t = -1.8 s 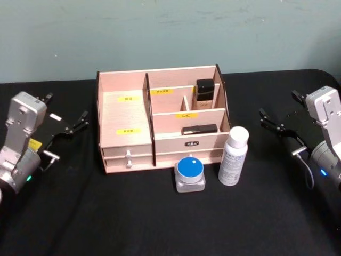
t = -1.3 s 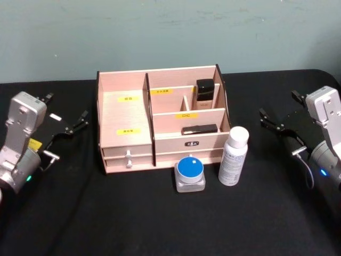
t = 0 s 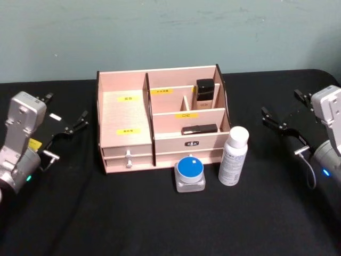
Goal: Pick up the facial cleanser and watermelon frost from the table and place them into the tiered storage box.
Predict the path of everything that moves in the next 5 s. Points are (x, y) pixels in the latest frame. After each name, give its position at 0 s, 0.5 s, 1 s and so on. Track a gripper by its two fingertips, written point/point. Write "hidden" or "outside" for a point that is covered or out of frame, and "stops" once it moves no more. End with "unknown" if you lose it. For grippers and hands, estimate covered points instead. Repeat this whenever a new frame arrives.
robot's right gripper: (265, 110)/(297, 93) (271, 112)/(304, 94) (274, 126)/(307, 108) (268, 144)/(301, 123) (252, 164)/(282, 142) (238, 166)/(265, 146) (228, 162)/(254, 143) (223, 153)/(249, 134) (221, 152)/(246, 133) (225, 148)/(242, 135) (226, 147)/(241, 136)

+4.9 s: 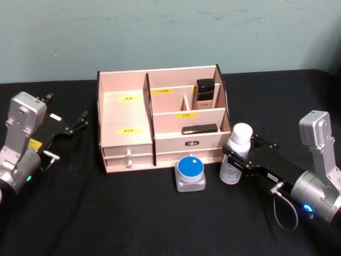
white bottle: (235, 154) (232, 147) (212, 119) (191, 93) (183, 83) (180, 78) (177, 76) (174, 82) (170, 88) (169, 92) (170, 96)
robot's right gripper: (226, 147)/(241, 136) (222, 140)/(237, 129) (201, 112)/(216, 97) (179, 84)/(194, 70) (170, 77)/(184, 64) (168, 69)/(182, 57) (167, 70)/(182, 58) (164, 76)/(177, 64) (159, 81)/(172, 70) (159, 87)/(171, 75) (159, 92)/(172, 80)

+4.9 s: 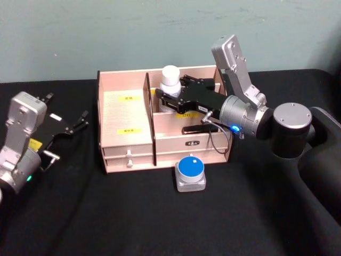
robot's right gripper: (159, 92)/(172, 80) (159, 92)/(172, 79) (156, 95)/(177, 75) (161, 94)/(184, 71) (170, 134)/(196, 111) (185, 173)/(213, 150) (191, 186)/(219, 165) (187, 189)/(215, 169) (183, 185)/(210, 165) (180, 182)/(207, 162) (180, 181)/(206, 162)

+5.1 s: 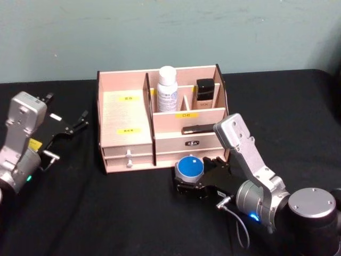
clear jar with blue lid: (190, 175) (190, 175) (189, 175) (189, 175) (183, 171) (165, 156) (142, 135) (131, 122) (129, 113) stops
robot's right gripper: (179, 181)/(206, 161) (178, 179)/(205, 160) (181, 177)/(202, 161) (182, 176)/(201, 162) (178, 173)/(197, 159) (160, 158)/(179, 141) (135, 136)/(154, 118) (120, 124)/(140, 106) (122, 113)/(141, 98) stops

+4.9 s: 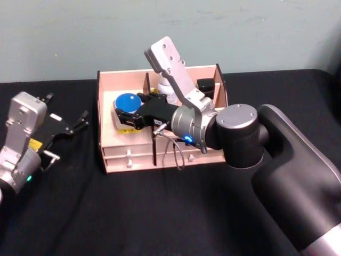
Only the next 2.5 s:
robot's right gripper: (121, 112)/(139, 98) (120, 112)/(140, 98) (118, 109)/(144, 89) (126, 79)/(156, 56) (197, 46)/(232, 27) (243, 53)/(278, 40)

